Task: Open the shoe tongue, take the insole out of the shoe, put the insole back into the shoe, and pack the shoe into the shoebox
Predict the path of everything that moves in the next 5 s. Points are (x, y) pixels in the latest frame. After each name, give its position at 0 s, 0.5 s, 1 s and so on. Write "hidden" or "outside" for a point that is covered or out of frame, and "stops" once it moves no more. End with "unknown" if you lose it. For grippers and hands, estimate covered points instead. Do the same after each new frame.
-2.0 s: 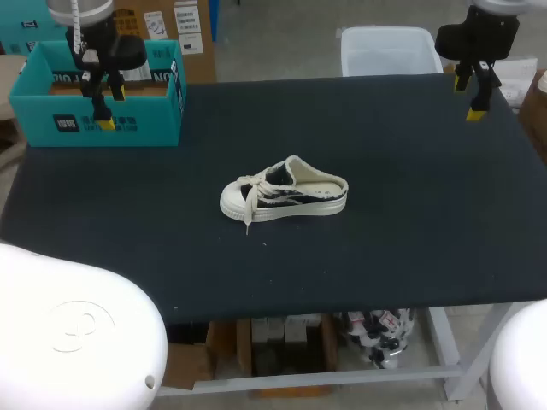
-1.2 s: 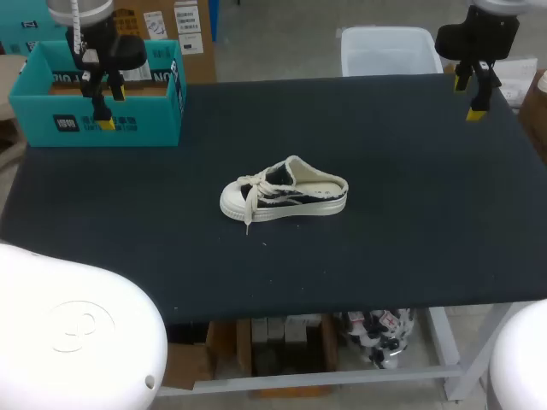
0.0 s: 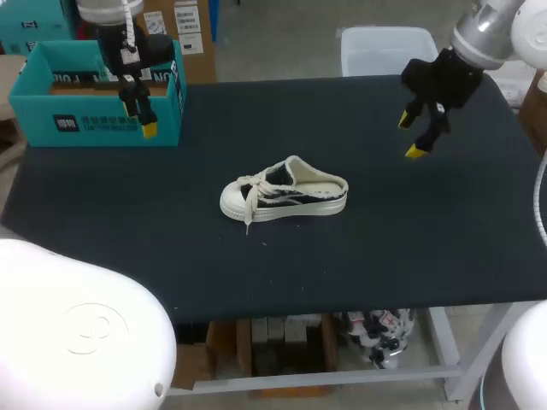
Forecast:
robot's left gripper: (142, 119) (151, 122) (159, 123) (188, 130) (209, 139) (230, 143) (235, 145) (238, 146) (242, 145) (247, 145) (266, 147)
robot's right gripper: (409, 137) (389, 150) (387, 150) (364, 163) (355, 173) (348, 177) (346, 184) (340, 190) (336, 191) stops

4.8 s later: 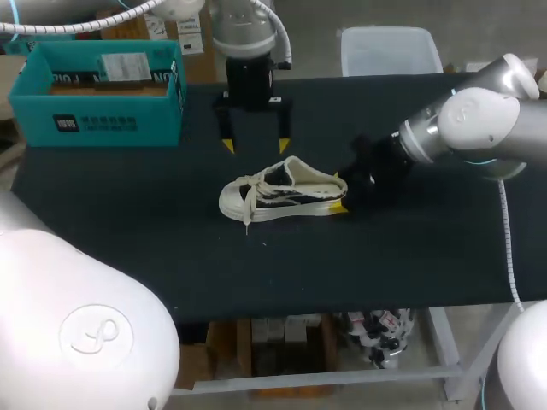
robot's left gripper: (255, 143) (276, 156) (277, 163) (279, 165) (270, 160) (240, 163) (234, 163) (247, 142) (267, 143) (270, 147) (285, 156)

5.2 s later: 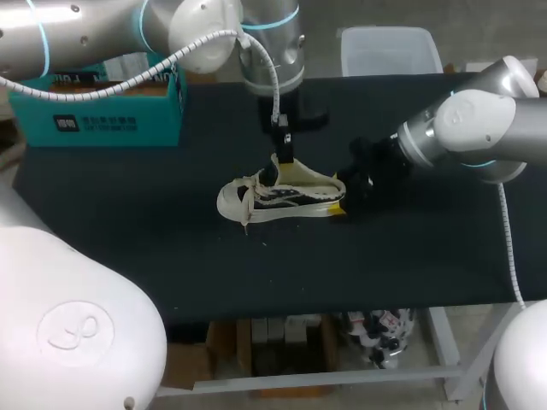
robot's left gripper: (289, 162) (290, 177) (284, 193) (283, 202) (284, 205) (284, 205) (285, 205) (284, 199) (286, 194) (290, 183) (290, 179)

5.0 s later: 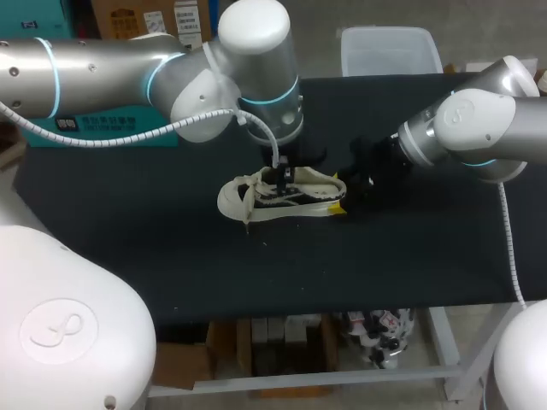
robot's left gripper: (290, 179) (289, 178) (293, 193) (291, 195) (294, 195) (295, 204) (294, 204) (296, 200) (297, 194) (298, 189) (299, 179)

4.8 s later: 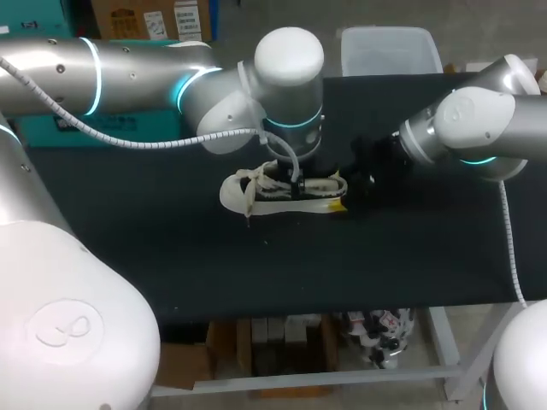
insole with blue underside: (285, 190) (290, 184) (297, 173) (304, 163) (310, 149) (310, 130) (295, 115) (257, 110) (229, 112) (216, 114) (217, 109)
robot's left gripper: (298, 186) (302, 167) (306, 158) (309, 147) (308, 136) (306, 115) (287, 104) (246, 98) (210, 106) (204, 106) (206, 99)
robot's right gripper: (335, 193) (335, 195) (334, 195) (334, 195) (342, 190) (357, 165) (351, 145) (327, 144) (305, 152) (297, 156) (297, 159)

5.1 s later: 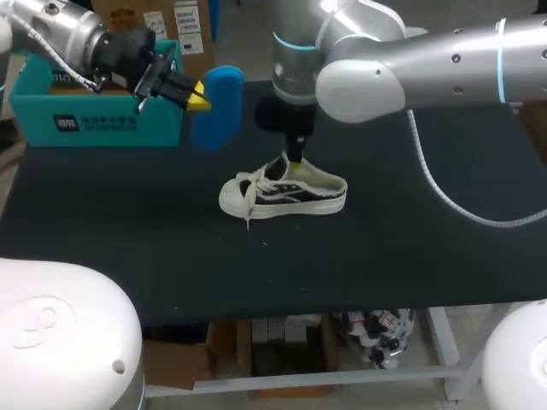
black and white canvas shoe: (282, 190) (289, 190) (296, 190) (303, 190) (302, 196) (299, 199) (297, 199) (300, 200) stops
insole with blue underside: (217, 108) (222, 98) (227, 87) (232, 77) (241, 71) (236, 75) (234, 76) (248, 76) (260, 78) (259, 94) (269, 119)
robot's left gripper: (206, 98) (209, 84) (219, 69) (217, 66) (228, 59) (222, 64) (214, 65) (231, 61) (245, 67) (242, 82) (254, 111)
robot's right gripper: (298, 158) (312, 155) (320, 157) (321, 167) (319, 174) (317, 179) (316, 182) (326, 178) (348, 179) (349, 169) (356, 176)

